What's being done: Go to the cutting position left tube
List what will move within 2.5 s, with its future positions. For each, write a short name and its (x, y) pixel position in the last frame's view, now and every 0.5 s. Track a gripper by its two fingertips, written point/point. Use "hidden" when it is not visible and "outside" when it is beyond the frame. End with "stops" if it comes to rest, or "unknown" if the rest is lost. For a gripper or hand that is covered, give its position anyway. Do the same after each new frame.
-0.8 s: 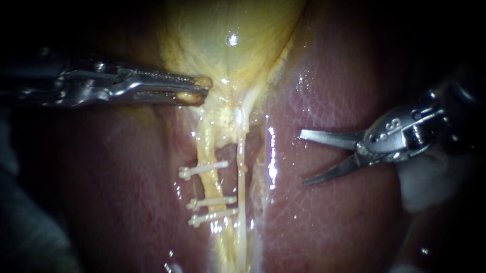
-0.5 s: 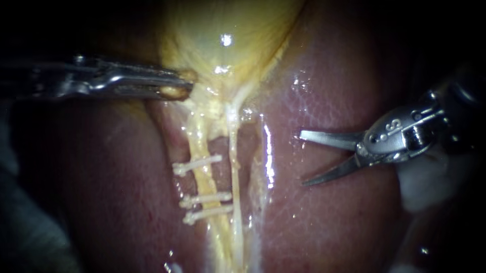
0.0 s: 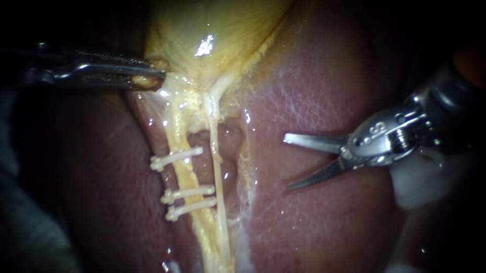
right gripper: (284, 138)/(287, 188) (223, 157)/(224, 204) (210, 160)/(211, 200) (185, 168)/(185, 205) (152, 173)/(156, 208) (133, 173)/(140, 209)

